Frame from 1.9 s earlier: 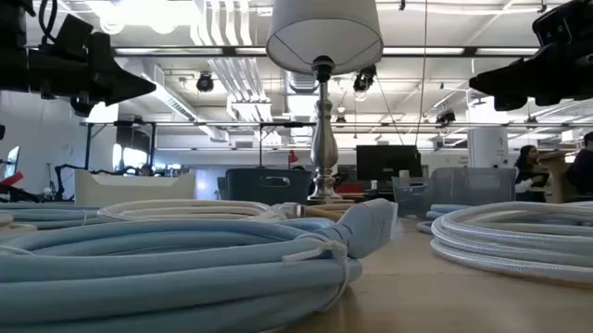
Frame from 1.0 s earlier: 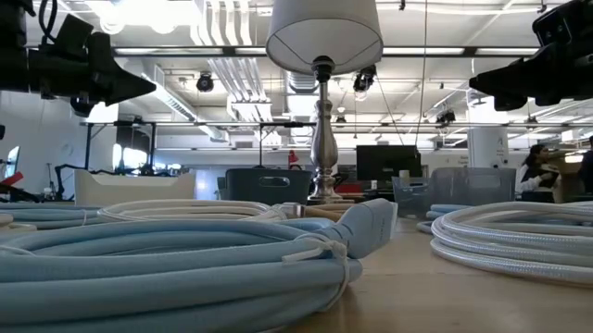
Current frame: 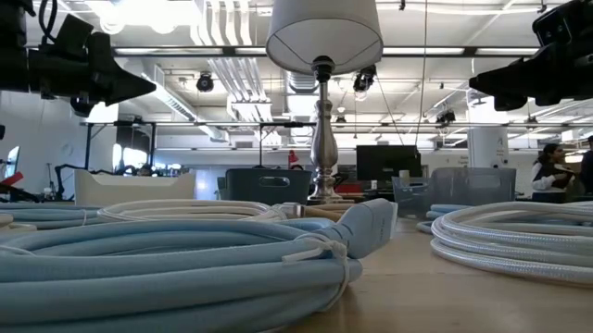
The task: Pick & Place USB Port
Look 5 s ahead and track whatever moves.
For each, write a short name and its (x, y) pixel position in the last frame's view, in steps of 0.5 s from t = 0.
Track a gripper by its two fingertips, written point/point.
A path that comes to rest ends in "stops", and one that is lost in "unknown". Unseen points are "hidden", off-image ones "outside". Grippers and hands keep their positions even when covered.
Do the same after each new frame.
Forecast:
robot's left gripper: (155, 94)/(155, 94) (155, 94)/(155, 94) (155, 94)/(155, 94) (155, 94)/(155, 94) (155, 94)/(155, 94) (155, 94)/(155, 94) (155, 94)/(155, 94) (155, 94)/(155, 94) (155, 94)/(155, 94) (155, 92)/(155, 92) (160, 81)/(160, 80)
robot's right gripper: (475, 81)/(470, 84) (475, 81)/(470, 84) (475, 81)/(470, 84) (475, 81)/(470, 84) (475, 81)/(470, 84) (475, 81)/(470, 84) (475, 81)/(470, 84) (475, 81)/(470, 84) (475, 81)/(470, 84) (474, 75)/(469, 74) (474, 63)/(469, 69)

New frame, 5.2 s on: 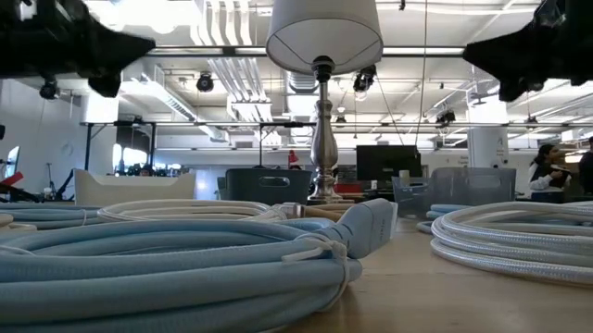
light blue coiled cable: (51, 216) (51, 216) (51, 216) (51, 216) (51, 217) (62, 217) (102, 216) (119, 216) (113, 215) (136, 177) (157, 138)
robot's left gripper: (158, 54)/(158, 53) (149, 80)/(141, 72) (129, 160)/(122, 159) (110, 194)/(100, 198) (106, 203)/(96, 210) (114, 229)/(108, 233) (155, 196)/(155, 196) (155, 199)/(148, 204) (141, 226)/(134, 231) (150, 161)/(150, 163) (169, 83)/(170, 86)
robot's right gripper: (465, 49)/(463, 54) (460, 22)/(453, 34) (404, 35)/(401, 49) (366, 67)/(368, 78) (359, 88)/(362, 96) (358, 85)/(361, 93) (361, 91)/(363, 98) (361, 91)/(364, 99) (362, 93)/(365, 101) (365, 101)/(368, 108) (366, 101)/(368, 109)

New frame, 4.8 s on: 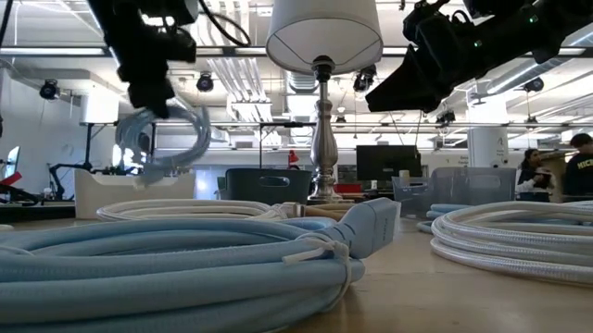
light blue coiled cable: (163, 139) (148, 137) (137, 180) (139, 185) (137, 191) hidden hidden hidden hidden hidden hidden
light blue coiled cable: (489, 221) (489, 221) (489, 221) (489, 221) (489, 221) (489, 221) (486, 222) (483, 222) (469, 223) (453, 223) (429, 194)
white coiled cable: (193, 216) (193, 216) (193, 216) (193, 216) (193, 216) (193, 216) (193, 216) (193, 216) (193, 216) (191, 216) (176, 216)
robot's left gripper: (166, 110)/(166, 112) (147, 102)/(148, 105) (145, 148)/(145, 151) (150, 150)/(150, 161) (152, 139)/(152, 154) (201, 147)/(205, 152) (243, 130)/(246, 125) (244, 129)/(247, 124) (244, 129)/(247, 124) (245, 129)/(248, 124) (246, 128)/(251, 121)
robot's right gripper: (365, 101)/(368, 109) (367, 105)/(370, 112) (362, 92)/(365, 101) (361, 78)/(362, 92) (383, 124)/(388, 141) (414, 155)/(427, 172) (413, 196)/(429, 210) (418, 199)/(440, 203) (409, 232)/(431, 231) (391, 233)/(397, 233) (411, 189)/(411, 189)

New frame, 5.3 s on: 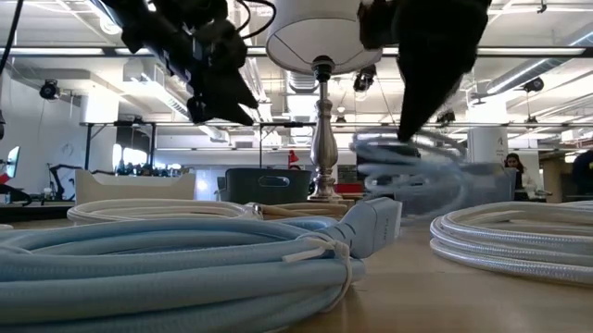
light blue coiled cable: (413, 173) (393, 68) (369, 45) (341, 32) (334, 32) (331, 29) (318, 24) (304, 37) (295, 43) (288, 44) (283, 40)
robot's left gripper: (250, 122)/(255, 107) (270, 94)/(271, 72) (279, 74)/(278, 50) (286, 35)/(280, 9) (283, 51)/(279, 24) (283, 59)/(281, 36) (290, 32)/(286, 7) (289, 24)/outside (289, 26)/(283, 0) (287, 1)/outside (292, 5)/outside
robot's right gripper: (400, 138)/(400, 138) (392, 41)/(392, 41) outside outside outside outside outside outside (288, 22)/(288, 22) (291, 11)/(291, 11) (285, 21)/(285, 21)

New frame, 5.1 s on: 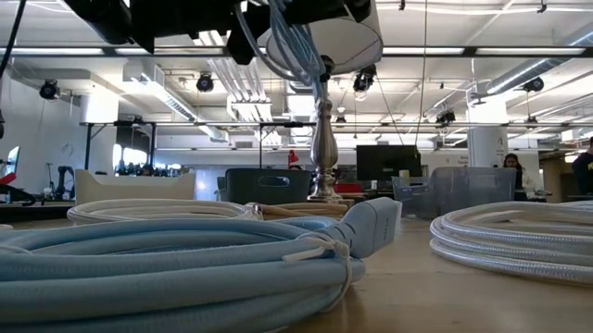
light blue coiled cable: (282, 39) (245, 72) (191, 102) (148, 127) (152, 151) (152, 161) (149, 164) (143, 164) (140, 159) (146, 156) (130, 169)
robot's left gripper: (292, 9)/outside (278, 55)/(278, 50) (186, 82)/(187, 79) (159, 119)/(161, 117) (163, 135)/(165, 132) (164, 143)/(166, 139) (146, 146)/(150, 143) (129, 154)/(134, 155) (133, 148)/(134, 148) (141, 149)/(141, 148) (116, 160)/(119, 162)
robot's right gripper: (285, 24)/(285, 24) (299, 40)/(305, 43) (310, 41)/(315, 44) stops

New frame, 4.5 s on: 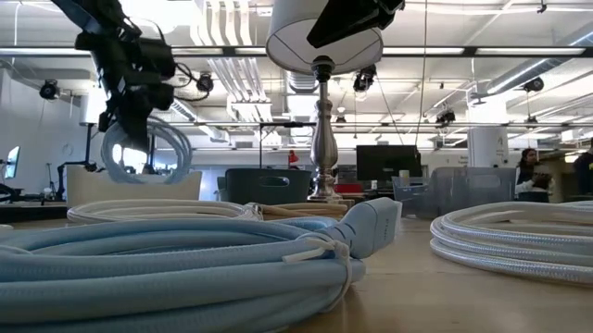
light blue coiled cable: (146, 156) (130, 169) (134, 175) (137, 181) stops
white coiled cable: (165, 216) (165, 216) (165, 216) (165, 216) (165, 216) (165, 216) (165, 216) (183, 205) (205, 190) (241, 150) (264, 127)
light blue coiled cable with white tie: (174, 276) (174, 276) (174, 276) (174, 276) (174, 276) (174, 276) (174, 276) (179, 277) (185, 279) stops
robot's left gripper: (141, 149)/(141, 148) (116, 160)/(119, 162) (116, 153)/(120, 158) (135, 142)/(141, 141) (204, 112)/(201, 100) (203, 120)/(193, 110) (199, 200)/(192, 194) (195, 227)/(190, 221) (223, 196)/(222, 195) (247, 107)/(246, 107) (265, 80)/(264, 82)
robot's right gripper: (311, 42)/(314, 44) (311, 42)/(314, 44) (311, 42)/(314, 44) (311, 42)/(314, 44) (318, 61)/(322, 65) (321, 68)/(327, 77) (328, 83)/(333, 90) (329, 91)/(334, 96) (325, 88)/(331, 93) stops

